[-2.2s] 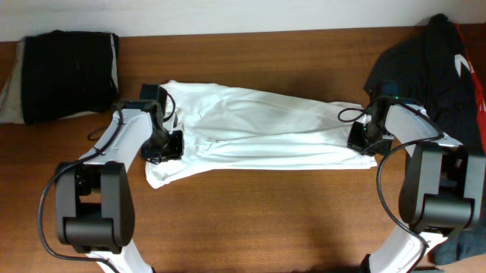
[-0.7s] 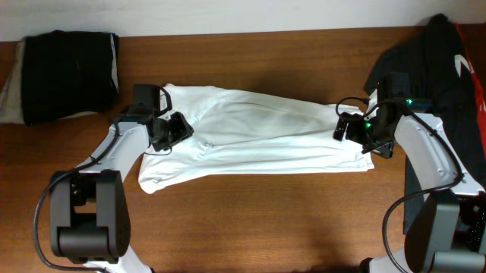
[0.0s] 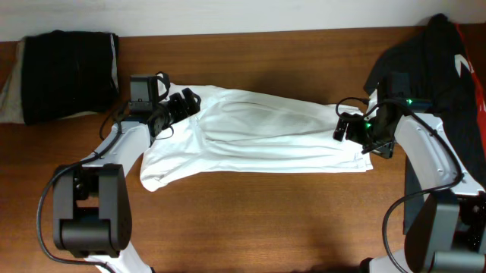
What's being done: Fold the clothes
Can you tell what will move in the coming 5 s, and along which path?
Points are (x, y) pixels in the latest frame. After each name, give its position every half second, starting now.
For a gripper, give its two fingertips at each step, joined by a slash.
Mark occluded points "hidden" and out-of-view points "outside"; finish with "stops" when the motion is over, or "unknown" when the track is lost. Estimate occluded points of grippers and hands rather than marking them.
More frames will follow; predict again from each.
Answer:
robot's left gripper: (173, 112)/(199, 99) (140, 111)/(169, 99) (142, 122)/(171, 109) (142, 122)/(171, 109) (166, 113)/(192, 100) (159, 79)/(190, 66) (167, 105)/(188, 85) (163, 103)/(182, 86) (162, 96)/(168, 91) (160, 95)/(160, 95) (160, 96)/(160, 96)
robot's right gripper: (334, 136)/(366, 148) (332, 136)/(364, 148) (331, 137)/(363, 149) (331, 137)/(363, 149) (333, 117)/(363, 129) (327, 125)/(357, 137) (327, 126)/(357, 139) (327, 127)/(357, 140) (335, 126)/(362, 138) (357, 121)/(380, 134) (350, 115)/(365, 122)

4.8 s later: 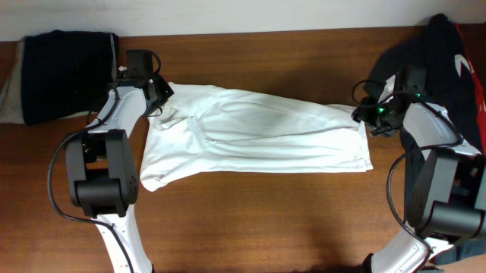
white t-shirt with green print: (241, 134) (241, 134) (246, 133) (249, 141) (249, 144) (243, 143) (236, 142) (224, 143) (204, 147) (204, 147) (211, 147)
robot's left gripper: (160, 96)/(160, 96) (160, 96)/(160, 96) (157, 91)/(157, 91) (150, 115)/(150, 115) (149, 154)/(152, 153) (168, 125)/(168, 124) (176, 138)/(176, 138) (138, 143)/(138, 143) (111, 153)/(140, 134) stops
robot's right gripper: (353, 115)/(369, 123) (352, 117)/(356, 119) (361, 105)/(362, 105) (376, 122)/(376, 122) (370, 128)/(381, 135) (357, 122)/(363, 124) (346, 147)/(349, 148) (344, 145)/(345, 145) (328, 112)/(358, 121) (305, 139)/(320, 144) (335, 144)/(335, 144)

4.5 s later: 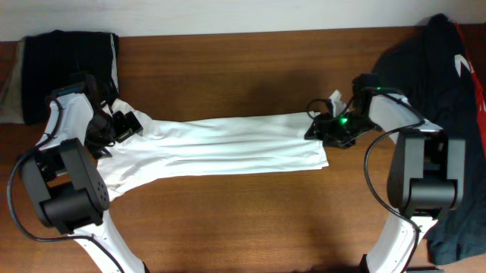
white t-shirt with green print: (204, 147) (211, 147) (219, 146) (209, 146) (210, 145) (210, 145) (210, 145) (207, 144) (186, 141) (199, 138) (213, 134)
robot's left gripper: (113, 154)/(141, 134) (113, 155)/(141, 135) (113, 154)/(141, 135) (113, 154)/(141, 135) (113, 154)/(141, 135) (116, 145)/(143, 127) (138, 144)/(159, 130) (157, 140)/(157, 140) (123, 120)/(123, 120) (195, 101)/(195, 101) (219, 113)/(238, 113)
robot's right gripper: (305, 139)/(320, 144) (335, 144)/(335, 144) (300, 125)/(300, 125) (254, 134)/(254, 134) (222, 141)/(255, 137) (320, 98)/(351, 110) (367, 97)/(396, 116) stops

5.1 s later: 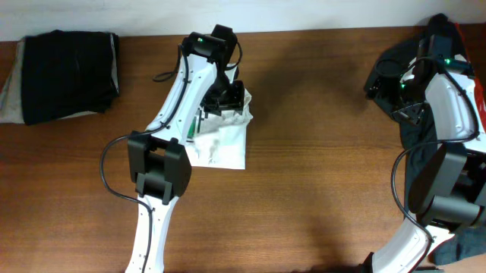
white t-shirt with green print: (216, 133) (218, 134) (221, 135) (224, 135) (225, 135) (225, 135) (225, 135) (225, 135) (225, 135) (225, 135) (231, 135)
robot's left gripper: (224, 114)/(242, 113) (200, 114)/(214, 113) (257, 136)/(257, 136) (239, 120)/(265, 122) (236, 149)/(261, 150) (268, 155)/(268, 155) (222, 114)/(256, 121) (260, 157)/(263, 158) (259, 150)/(287, 158) (181, 86)/(214, 85) (183, 138)/(205, 129)

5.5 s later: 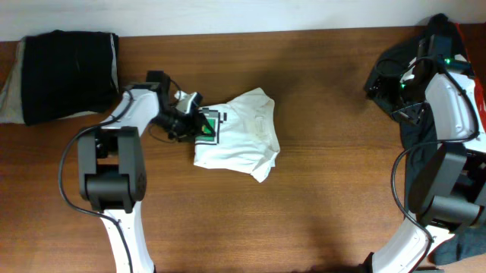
white t-shirt with green print: (238, 135) (191, 96) (127, 65) (93, 56) (78, 61) (64, 65) stops
robot's left gripper: (205, 136)/(215, 133) (159, 92)/(160, 92) (89, 48)/(89, 48) (83, 36)/(84, 36) (74, 43)/(74, 43) (14, 73)/(34, 67) (34, 75)/(34, 75) (77, 93)/(77, 93) (33, 65)/(33, 65) (23, 90)/(26, 88) (44, 57)/(66, 37)
robot's right gripper: (367, 97)/(396, 115) (367, 97)/(396, 115) (367, 97)/(396, 115) (367, 97)/(396, 115) (367, 97)/(396, 115) (367, 97)/(396, 115) (367, 97)/(396, 115) (367, 97)/(396, 115) (367, 97)/(396, 115) (367, 97)/(396, 115) (357, 88)/(379, 105)

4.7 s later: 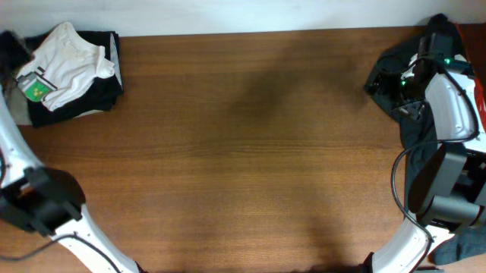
robot's left gripper: (15, 59)/(33, 47) (42, 57)/(71, 40) (31, 86)/(73, 70) (31, 86)/(73, 70) (30, 86)/(73, 71) (30, 86)/(73, 71) (30, 86)/(73, 71) (30, 86)/(73, 71) (62, 92)/(106, 82) (112, 150)/(161, 159) (107, 166)/(148, 162)
robot's right gripper: (368, 91)/(397, 109) (348, 90)/(367, 107) (348, 124)/(389, 132) (349, 127)/(393, 136) (354, 151)/(396, 155) (347, 159)/(385, 157) (340, 165)/(378, 163) stops

